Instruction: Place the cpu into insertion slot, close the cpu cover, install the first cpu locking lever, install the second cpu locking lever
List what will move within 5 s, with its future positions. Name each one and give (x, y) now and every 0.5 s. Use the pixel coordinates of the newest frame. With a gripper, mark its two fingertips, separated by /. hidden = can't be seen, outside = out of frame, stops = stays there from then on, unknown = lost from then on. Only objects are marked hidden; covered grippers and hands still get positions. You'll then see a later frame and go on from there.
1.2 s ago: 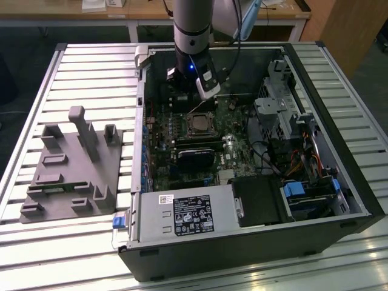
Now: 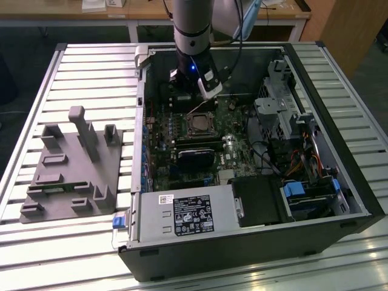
gripper: (192, 123)/(192, 123) (195, 123)/(195, 123) (197, 124)/(197, 124) (199, 125)/(199, 125) (199, 123)/(198, 123) (199, 124)/(199, 124) (200, 126)/(200, 126) stops

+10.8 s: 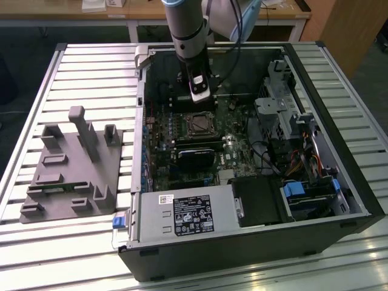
gripper: (203, 126)/(203, 126) (203, 126)/(203, 126) (203, 126)/(203, 126) (203, 128)/(203, 128) (203, 131)/(203, 131) (203, 134)/(203, 134) (203, 137)/(203, 137) (201, 140)/(201, 140) stops

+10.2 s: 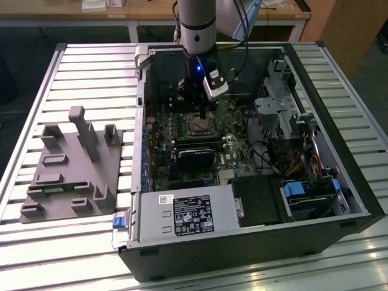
gripper: (203, 137)/(203, 137) (203, 137)/(203, 137) (203, 140)/(203, 140) (204, 143)/(204, 143) (204, 146)/(204, 146) (204, 149)/(204, 148) (202, 151)/(201, 150) (199, 152)/(199, 152) (196, 152)/(195, 152) (195, 152)/(194, 152) (194, 149)/(194, 149)

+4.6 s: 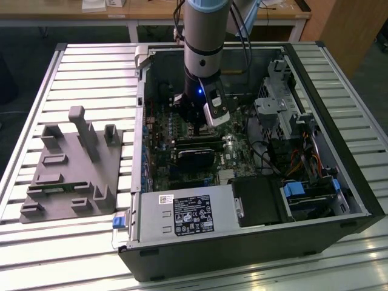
gripper: (195, 152)/(194, 152) (194, 148)/(194, 148) (194, 148)/(193, 148) (193, 149)/(193, 149) (192, 150)/(192, 150) (190, 151)/(190, 151) (189, 152)/(189, 152) (188, 154)/(188, 154) (187, 154)/(186, 154) (183, 155)/(183, 155) (182, 154)/(181, 154)

